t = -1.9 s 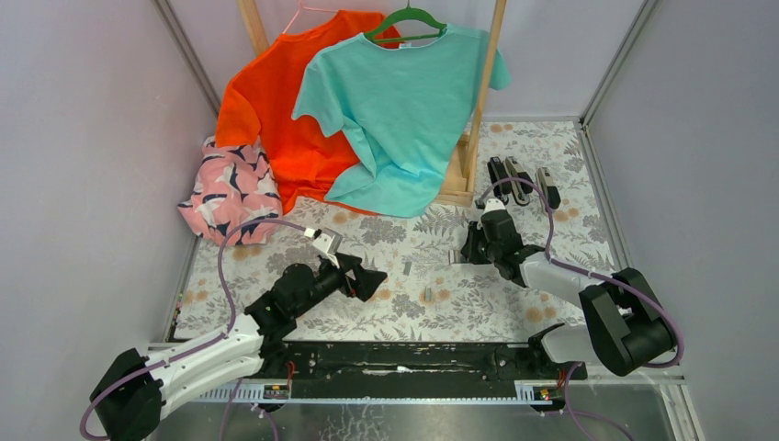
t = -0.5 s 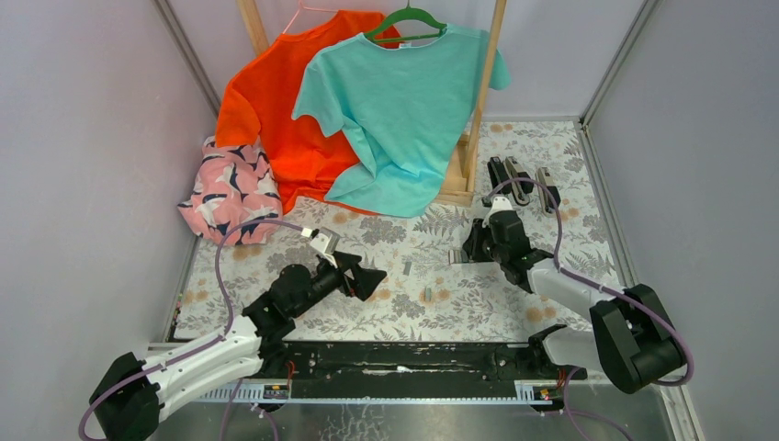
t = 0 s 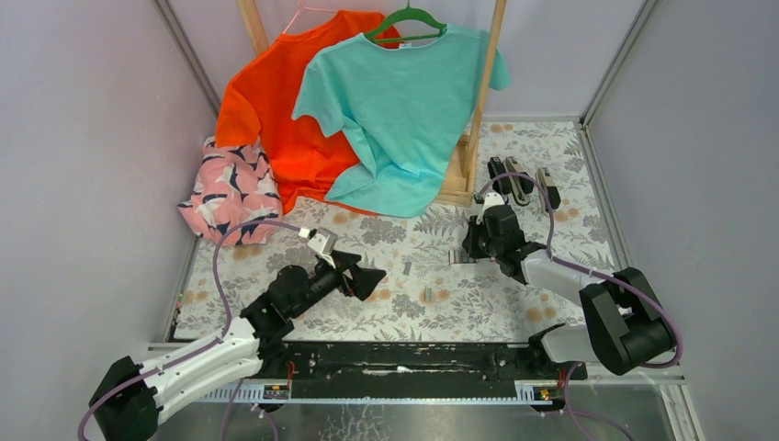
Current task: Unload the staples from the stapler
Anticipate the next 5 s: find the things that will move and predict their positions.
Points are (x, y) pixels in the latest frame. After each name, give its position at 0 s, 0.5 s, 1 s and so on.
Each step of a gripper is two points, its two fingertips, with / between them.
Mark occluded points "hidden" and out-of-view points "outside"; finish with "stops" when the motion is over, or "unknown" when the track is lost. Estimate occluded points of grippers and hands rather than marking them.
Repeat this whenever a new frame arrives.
robot's left gripper: (361, 258)/(385, 272) (362, 258)/(385, 272) (362, 258)/(385, 272) (361, 257)/(385, 271) (365, 257)/(387, 273) (395, 257)/(409, 288) (411, 250)/(425, 277) (422, 243)/(435, 266) stops
robot's right gripper: (463, 243)/(464, 243) (462, 241)/(463, 241) (464, 245)/(464, 244) (463, 246)/(464, 246) (459, 242)/(463, 241) (466, 259)/(466, 226) (470, 265)/(463, 233) (469, 270)/(461, 241) (469, 277)/(461, 249) (466, 271)/(461, 246) (465, 270)/(461, 248)

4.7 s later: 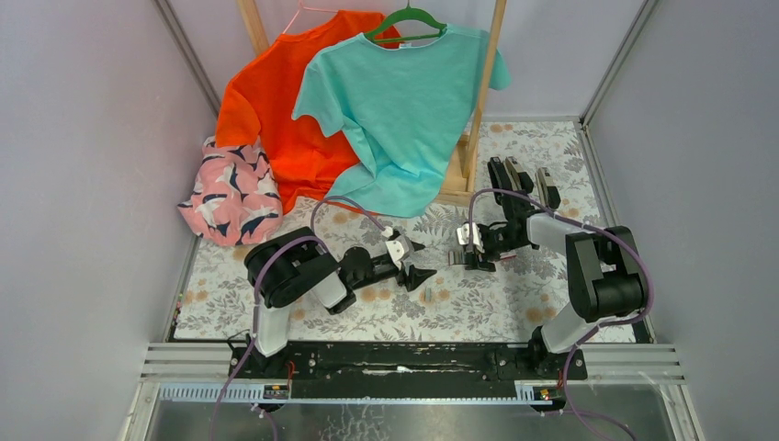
robot's right gripper: (465, 270)/(461, 246) (465, 269)/(461, 249) (465, 269)/(461, 252) (464, 268)/(461, 254) (466, 261)/(464, 250) (467, 255)/(472, 241) (460, 246)/(479, 243) (459, 255)/(477, 254) stops

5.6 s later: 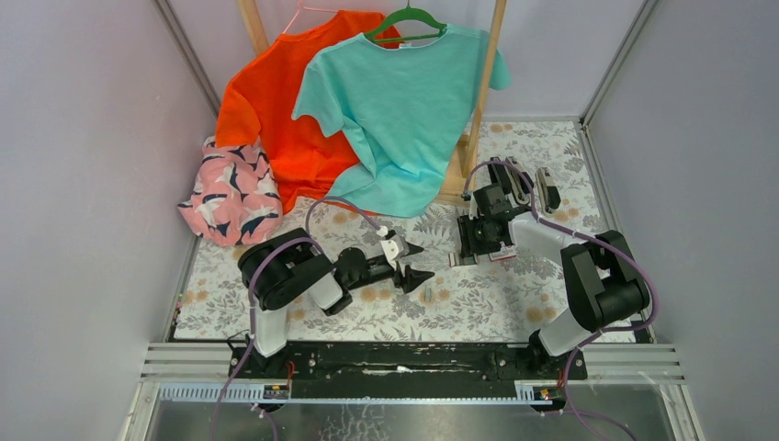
robot's left gripper: (421, 247)/(433, 269) (421, 247)/(433, 269) (417, 242)/(430, 264) (419, 236)/(433, 245) (398, 255)/(415, 262) (372, 260)/(395, 274) (359, 259)/(383, 273) (338, 260)/(367, 267) stops
robot's right gripper: (462, 256)/(476, 253) (461, 256)/(476, 253) (469, 239)/(487, 235) (445, 229)/(451, 220) (452, 253)/(453, 232) (439, 285)/(423, 267) (423, 281)/(407, 272) (414, 276)/(400, 271) stops

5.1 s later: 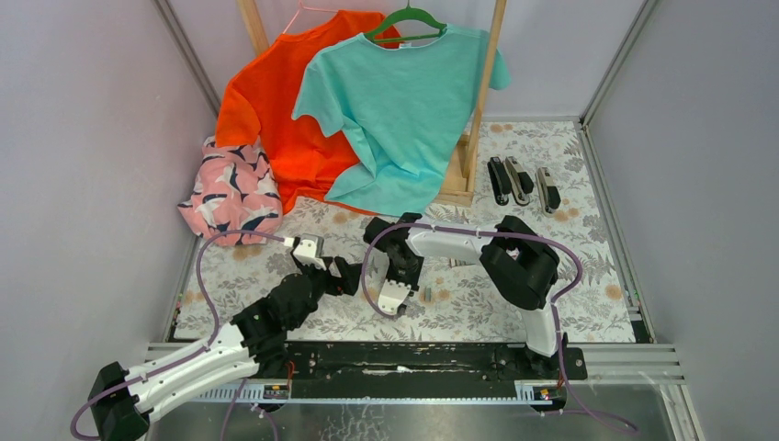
robot's right gripper: (411, 274)/(405, 272) (410, 274)/(406, 272) (415, 271)/(412, 267) (441, 256)/(443, 253) (448, 250)/(452, 248) (454, 250)/(458, 249) stops

